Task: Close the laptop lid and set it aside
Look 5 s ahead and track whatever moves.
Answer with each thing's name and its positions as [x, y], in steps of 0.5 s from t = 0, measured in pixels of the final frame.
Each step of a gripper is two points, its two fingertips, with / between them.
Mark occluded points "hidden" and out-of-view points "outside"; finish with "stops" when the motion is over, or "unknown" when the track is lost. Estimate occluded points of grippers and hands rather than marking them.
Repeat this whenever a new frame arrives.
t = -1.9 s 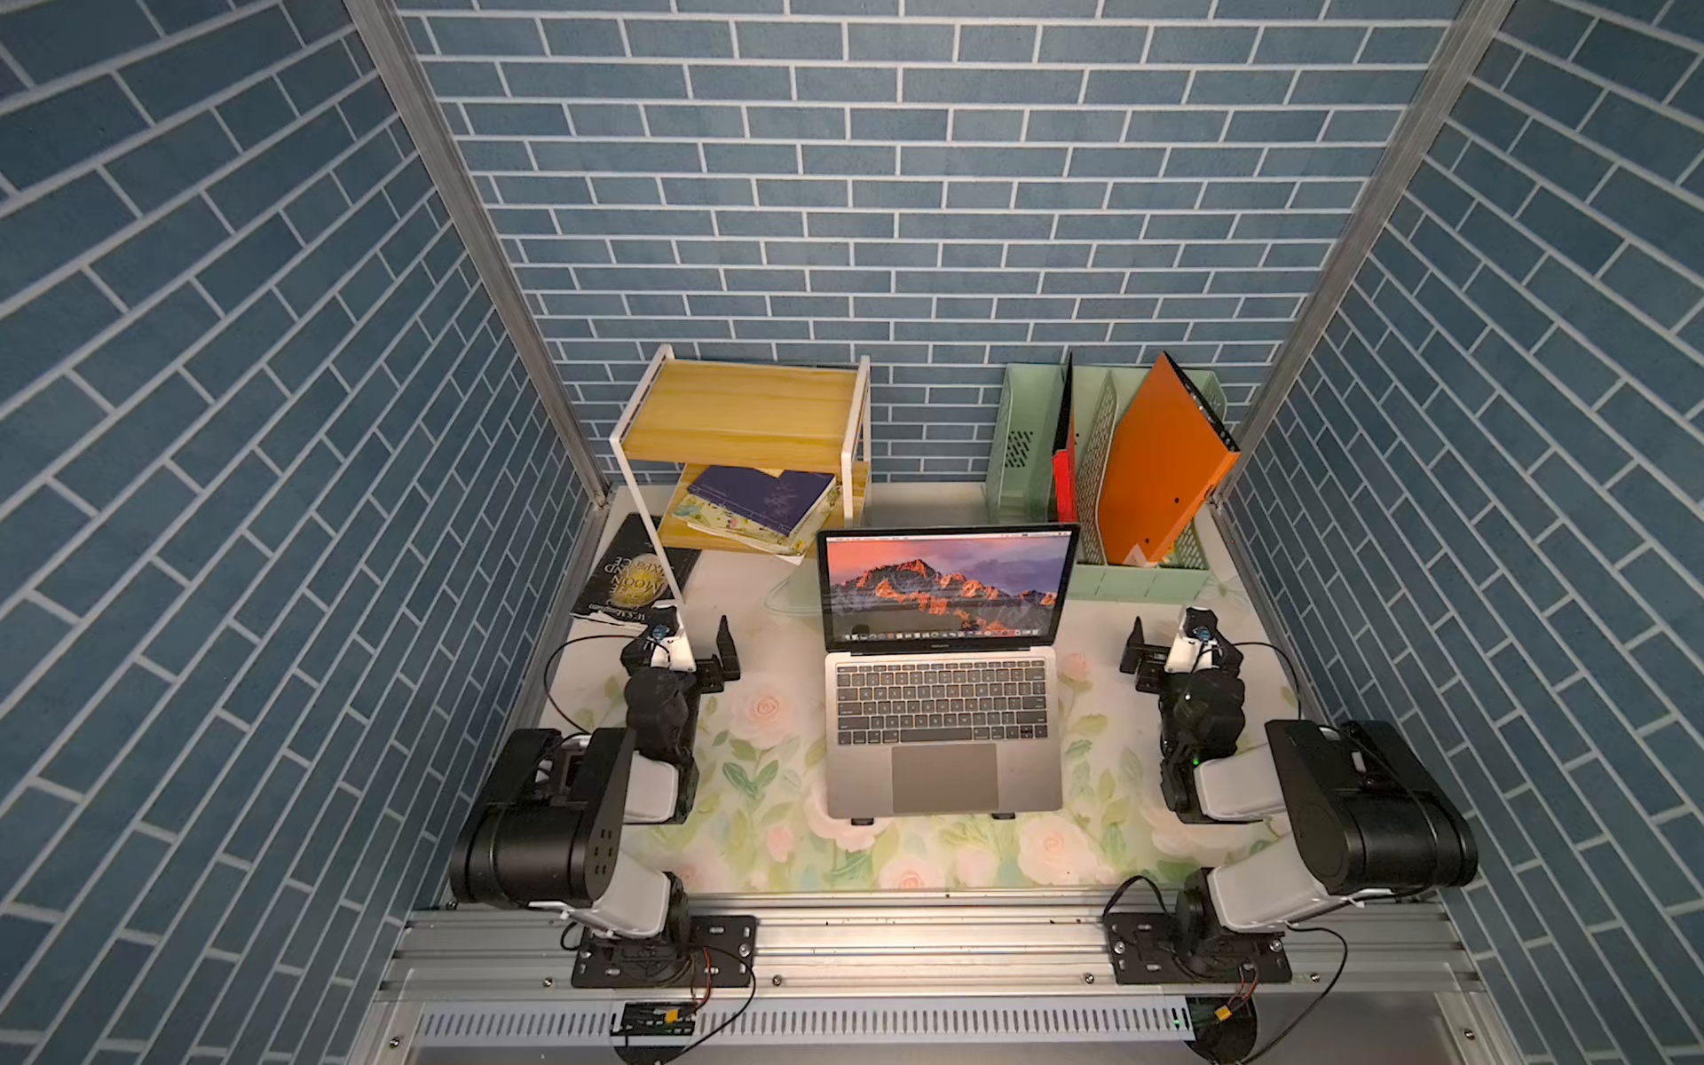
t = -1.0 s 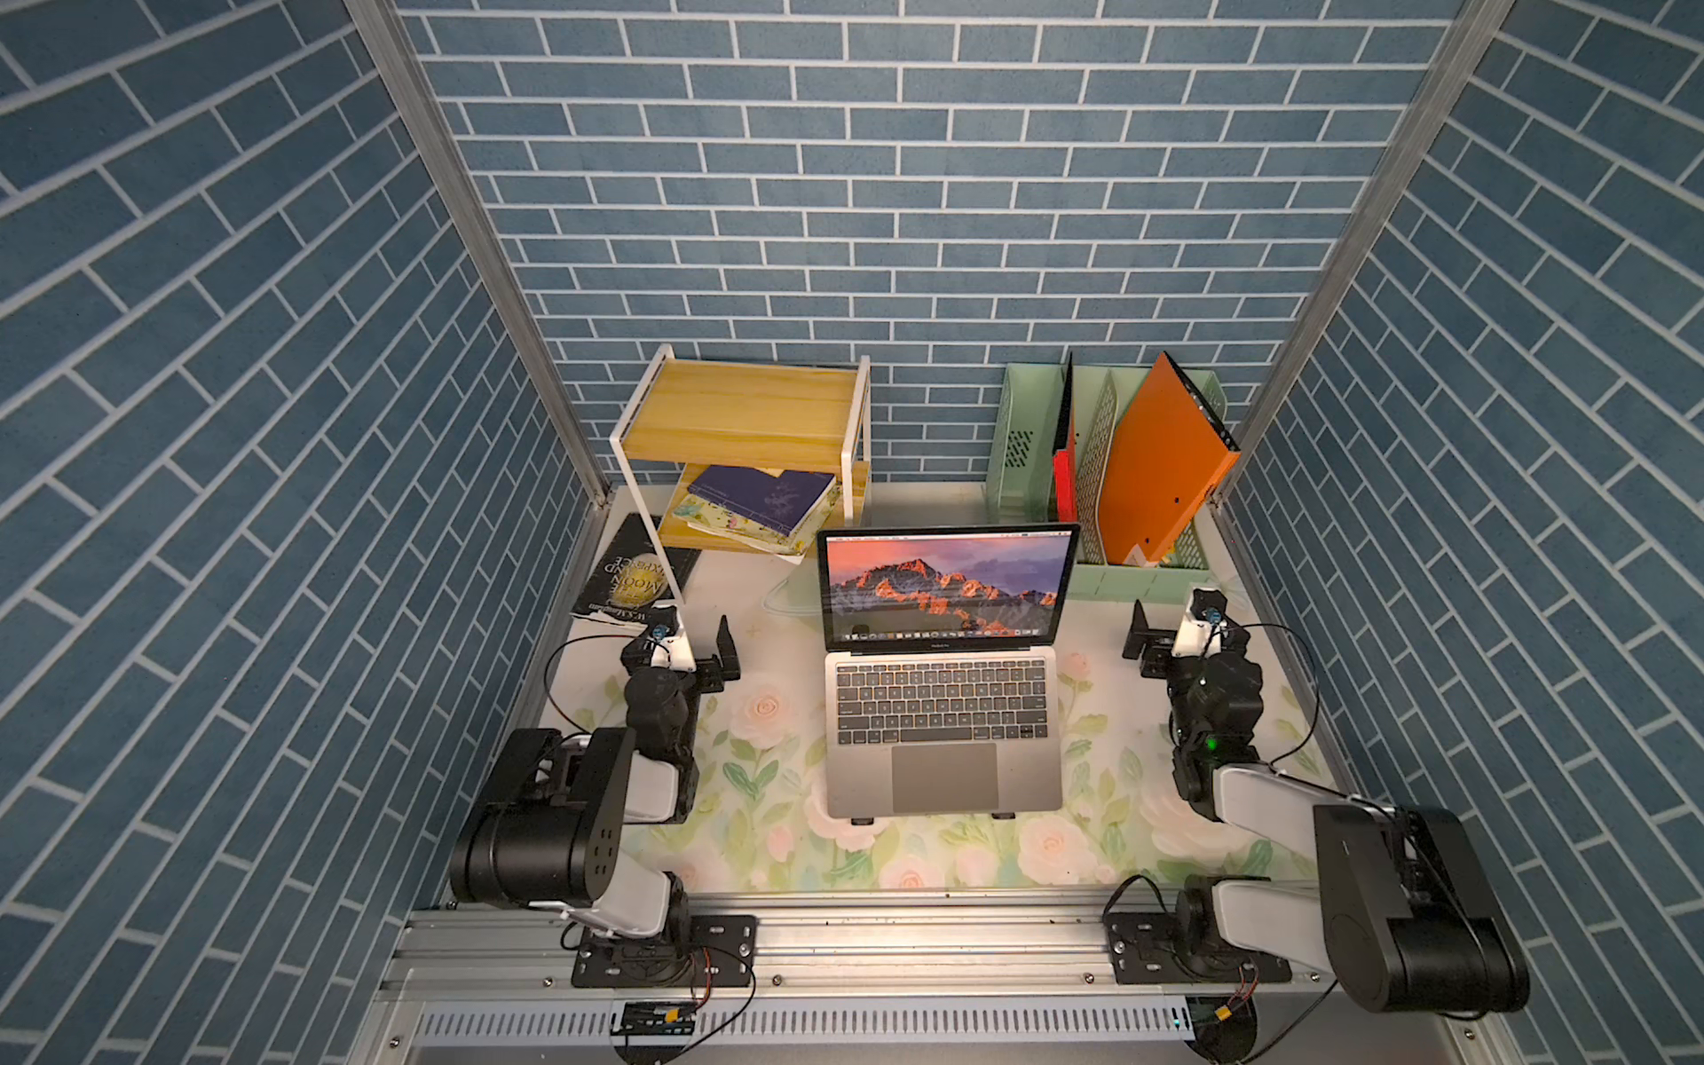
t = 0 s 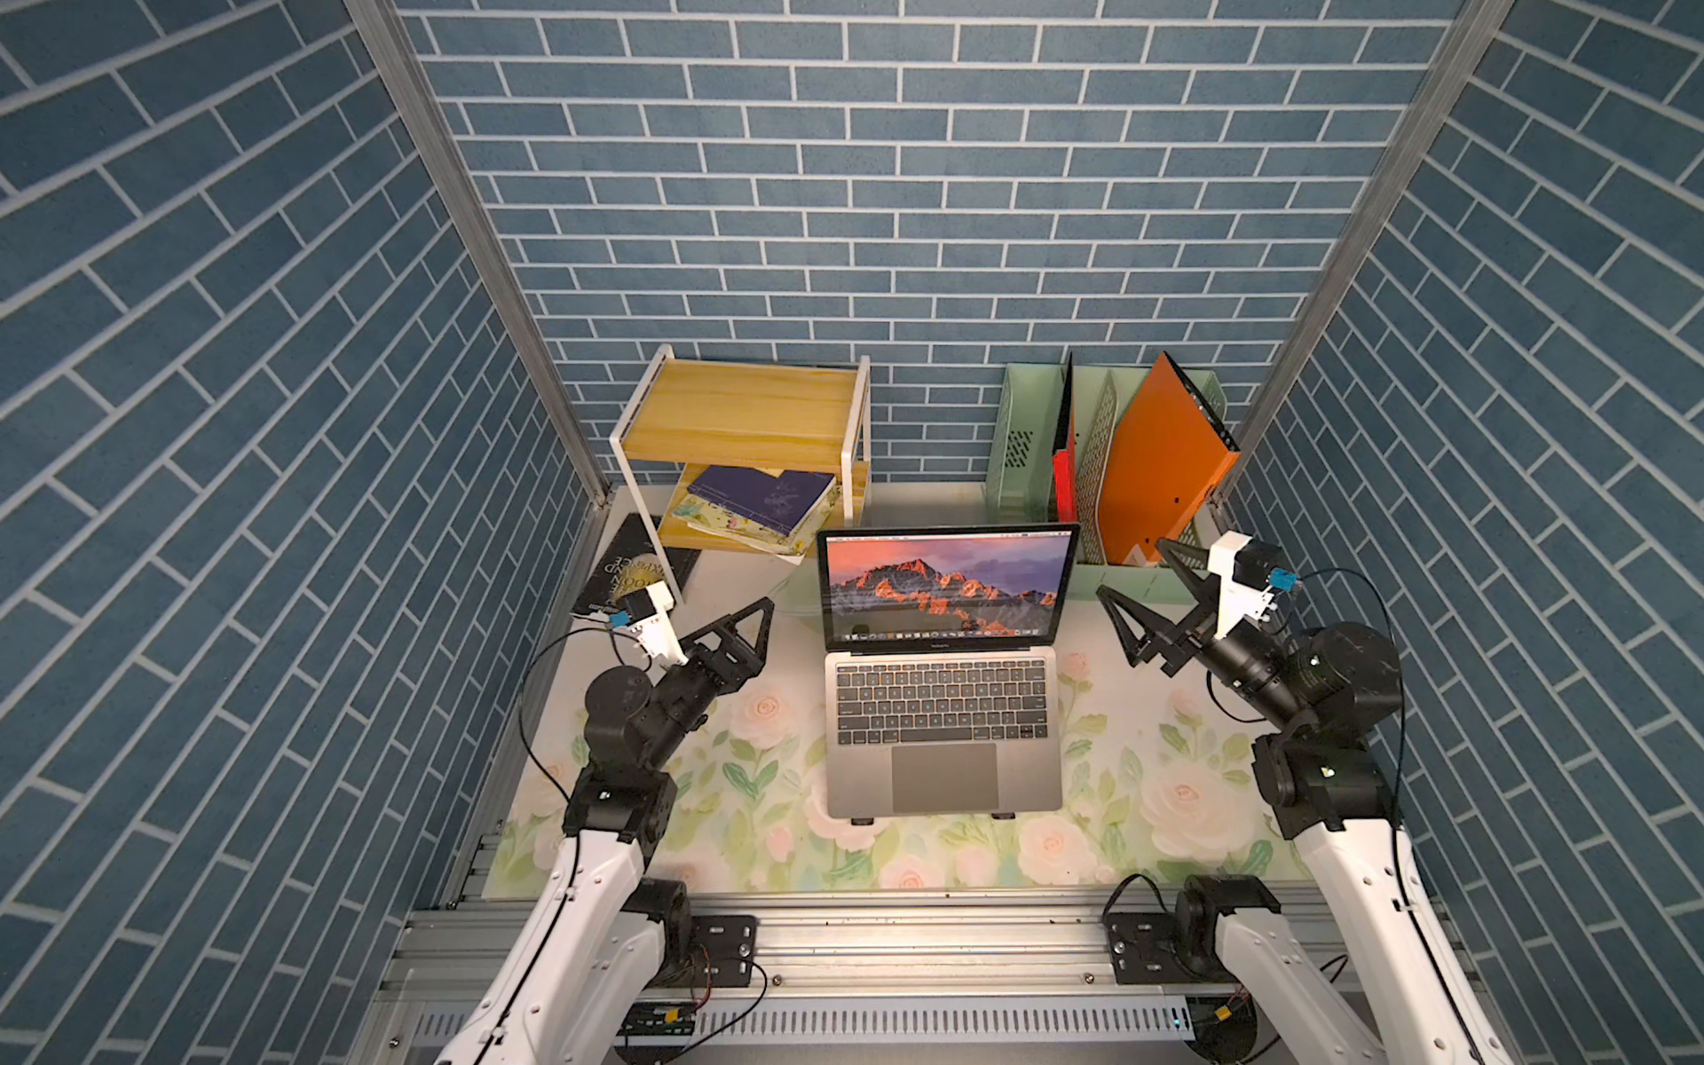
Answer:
gray laptop: [945, 671] [945, 671] [945, 672] [945, 673] [943, 693] [942, 719] stops
robot's left gripper: [735, 617]/[770, 603] [775, 648]/[796, 638] [773, 642]/[793, 626] [771, 632]/[791, 617] [764, 601]/[779, 587] [767, 555]/[773, 537] [834, 574]/[847, 553] [882, 574]/[911, 562] [861, 586]/[898, 572] [857, 593]/[895, 580] [858, 606]/[896, 594]
robot's right gripper: [1102, 588]/[1156, 543] [985, 579]/[1002, 513] [944, 562]/[954, 512] [938, 566]/[945, 525] [946, 598]/[949, 561] [948, 743]/[950, 699] [946, 768]/[973, 686] [962, 673]/[983, 658] [947, 668]/[955, 666] [955, 688]/[959, 686] [957, 731]/[960, 729]

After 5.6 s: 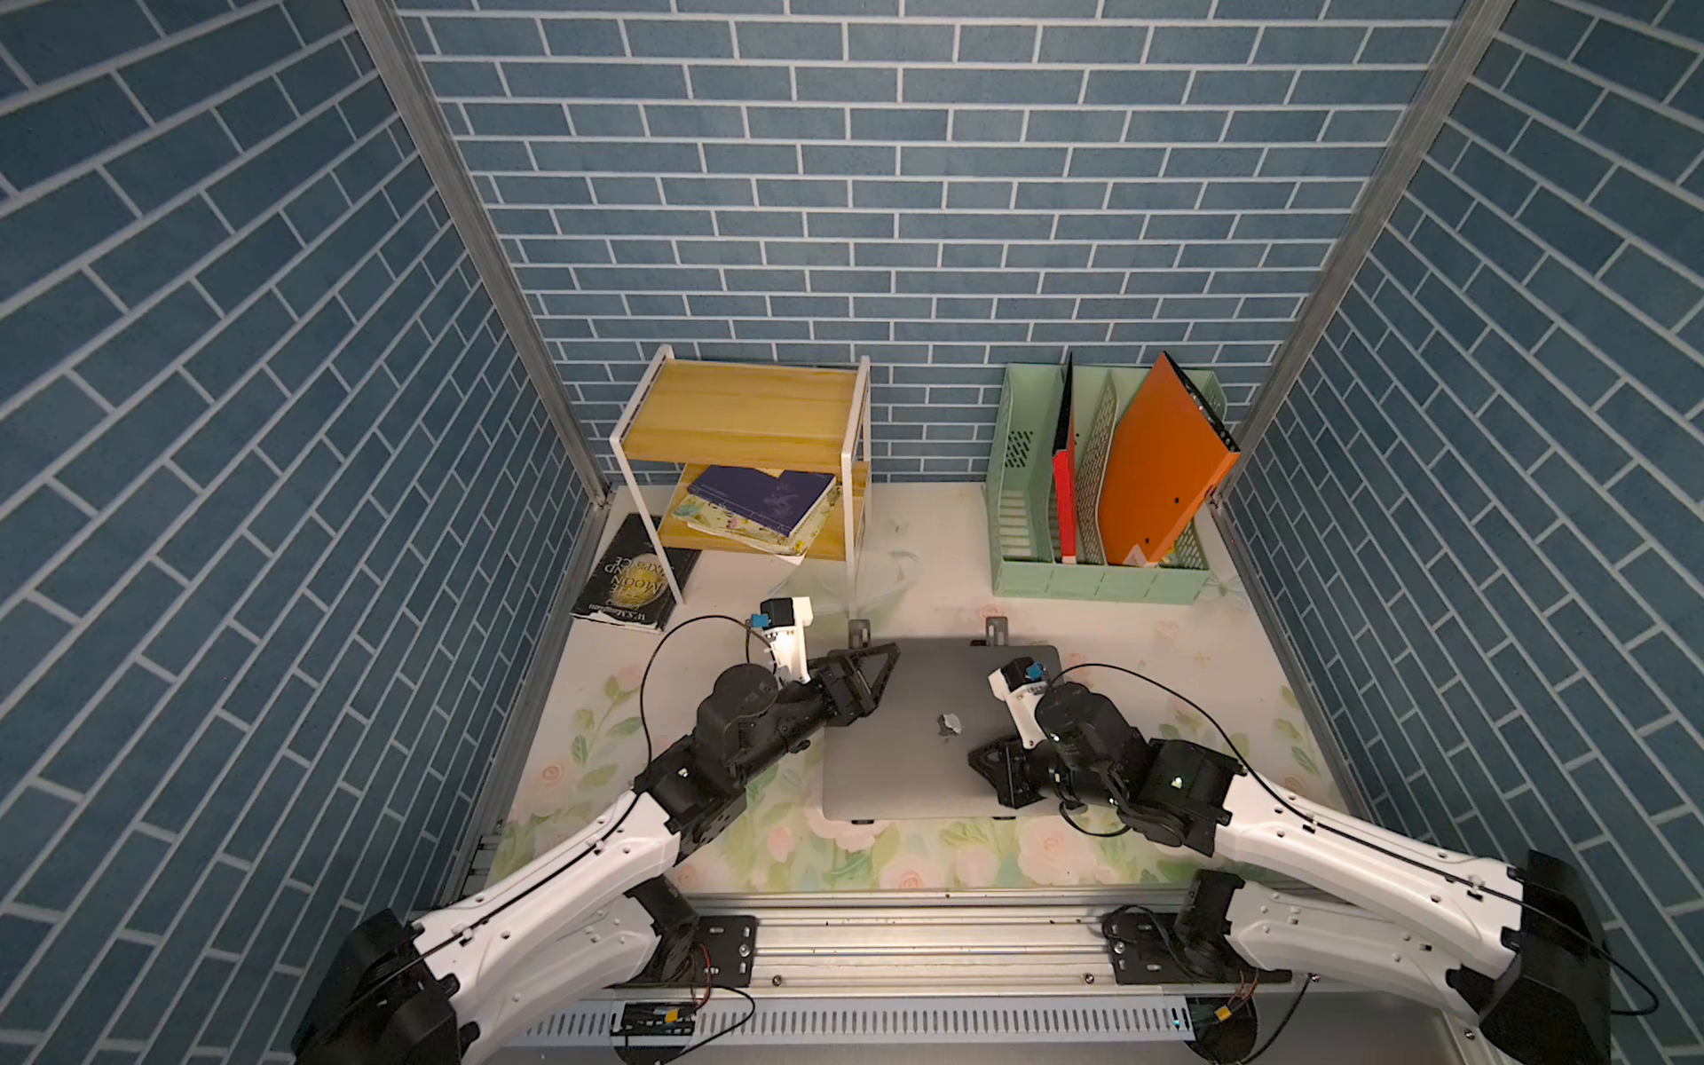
gray laptop: [942, 727] [945, 729] [945, 732] [945, 732] [945, 732] [945, 732] [945, 732] [950, 724] [948, 735] [946, 725] [925, 640]
robot's left gripper: [864, 656]/[897, 650] [887, 695]/[918, 688] [883, 705]/[917, 699] [866, 699]/[905, 699] [799, 712]/[839, 703] [828, 731]/[850, 719] [837, 730]/[854, 720] [842, 720]/[857, 711] [867, 720]/[878, 715] [870, 706]/[874, 705] [850, 659]/[852, 657]
robot's right gripper: [971, 758]/[977, 756] [986, 741]/[991, 741] [993, 751]/[998, 751] [991, 744]/[1007, 745] [1038, 696]/[1074, 701] [1040, 708]/[1065, 721] [1033, 716]/[1051, 724] [1033, 712]/[1046, 719] [1031, 711]/[1043, 719] [1036, 698]/[1048, 704] [1145, 612]/[1180, 623]

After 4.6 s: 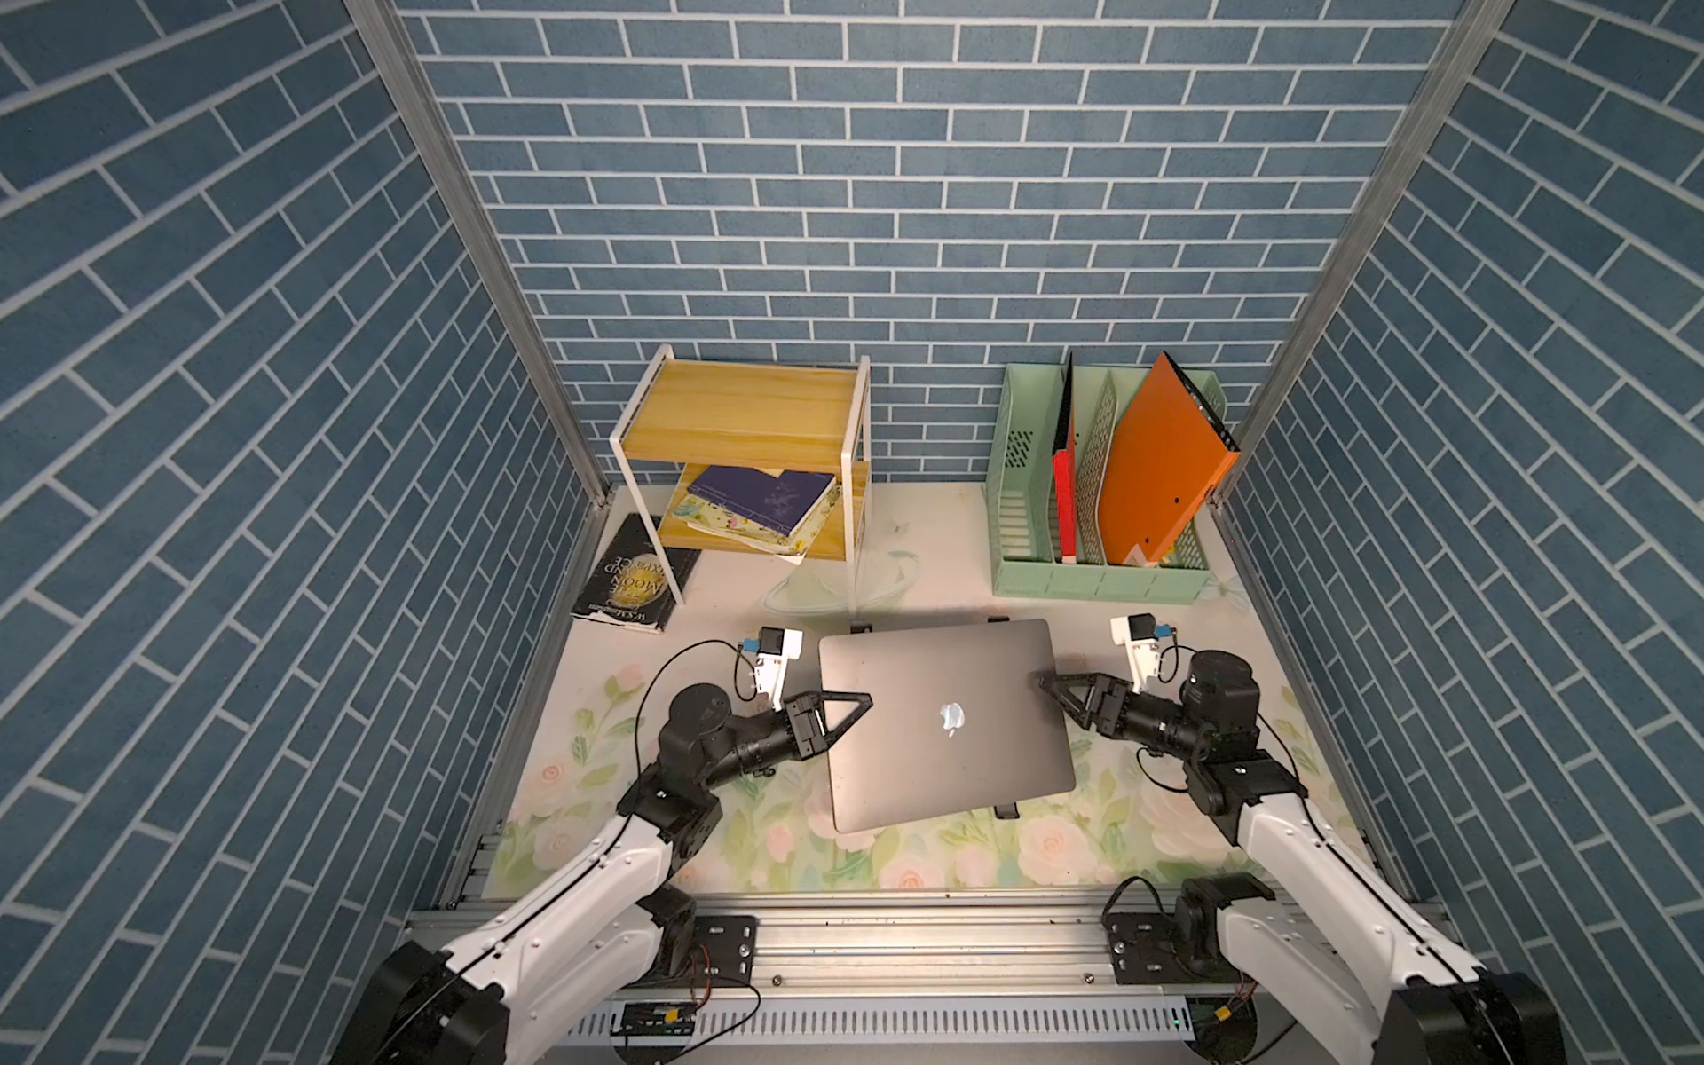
gray laptop: [945, 722] [918, 612] [881, 475] [777, 390] [741, 390] [746, 405] stops
robot's left gripper: [866, 700]/[870, 699] [849, 641]/[850, 639] [799, 521]/[795, 519] [715, 458]/[712, 453] [700, 454]/[697, 448] [705, 458]/[702, 451] [719, 459]/[716, 450] [720, 458]/[709, 435] [716, 482]/[693, 443] [742, 629]/[738, 609] [722, 647]/[774, 626]
robot's right gripper: [1041, 681]/[1057, 684] [1167, 617]/[1206, 634] [1143, 629]/[1183, 642] [1121, 621]/[1160, 631] [1120, 621]/[1159, 630] [1119, 617]/[1157, 627] [1119, 616]/[1157, 626] [1120, 615]/[1158, 625] [1123, 613]/[1161, 623] [1104, 629]/[1139, 634] [1113, 638]/[1171, 640]

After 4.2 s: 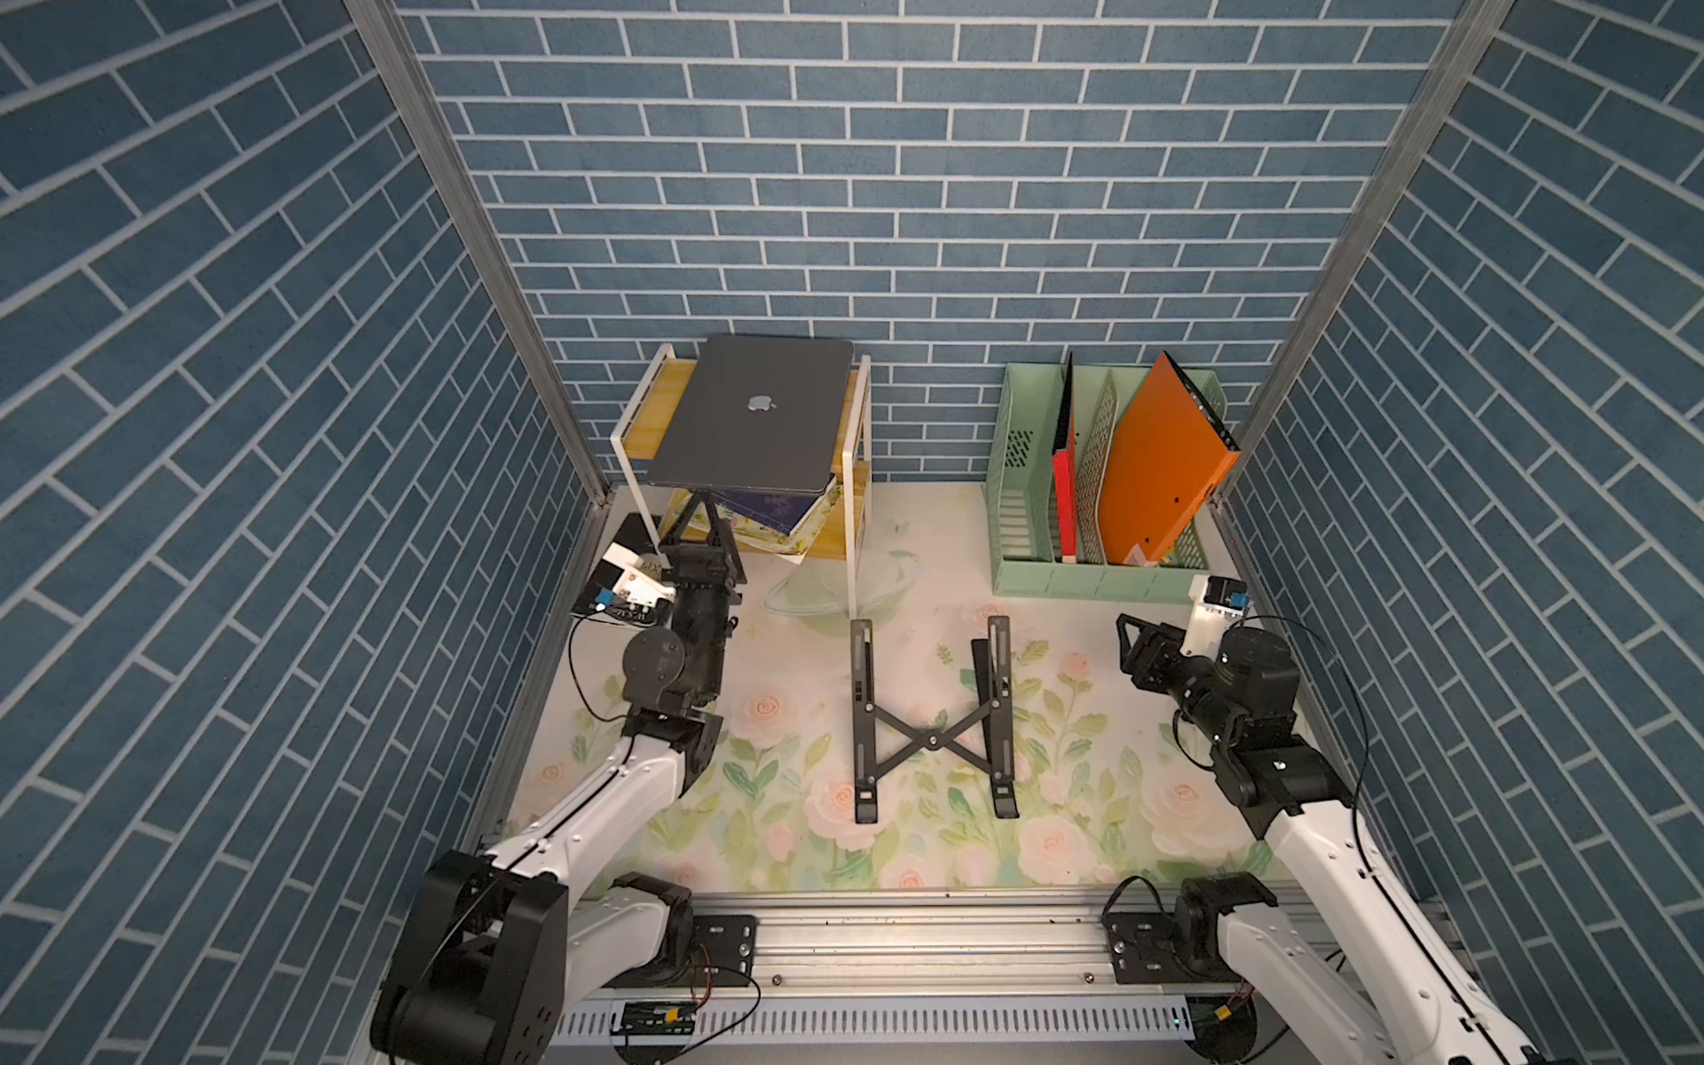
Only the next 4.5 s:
robot's left gripper: [722, 520]/[706, 493] [748, 642]/[766, 622] [700, 652]/[764, 635] [689, 664]/[757, 654] [687, 663]/[757, 658] [685, 650]/[752, 656] [659, 632]/[727, 627] stops
robot's right gripper: [1119, 619]/[1157, 627] [1099, 635]/[1132, 637] [1155, 632]/[1226, 646] [1182, 657]/[1254, 685] [1135, 625]/[1204, 633] [1132, 625]/[1201, 632] [1132, 625]/[1201, 631] [1134, 645]/[1204, 650] stops

